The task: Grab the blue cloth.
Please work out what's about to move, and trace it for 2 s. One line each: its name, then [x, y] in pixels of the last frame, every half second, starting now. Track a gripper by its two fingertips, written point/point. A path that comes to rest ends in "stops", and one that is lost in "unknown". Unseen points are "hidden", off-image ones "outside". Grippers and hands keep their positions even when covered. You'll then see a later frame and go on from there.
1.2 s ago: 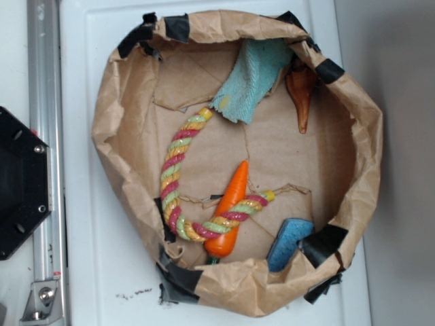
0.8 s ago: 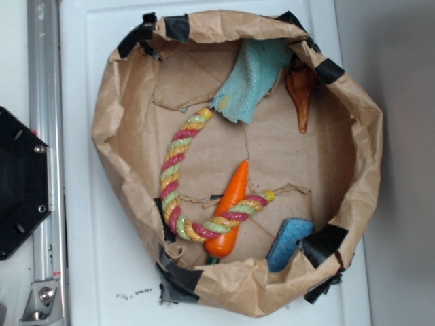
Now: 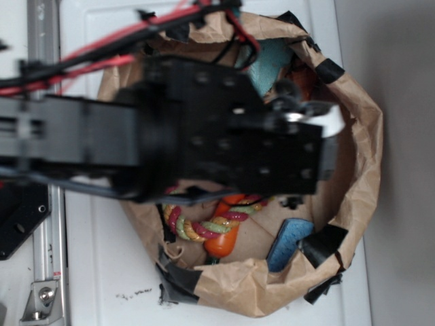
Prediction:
black robot gripper: [276, 105]/[280, 188] [279, 78]/[278, 156] [262, 63]/[258, 135] [271, 66]/[267, 129] [283, 71]/[279, 124]

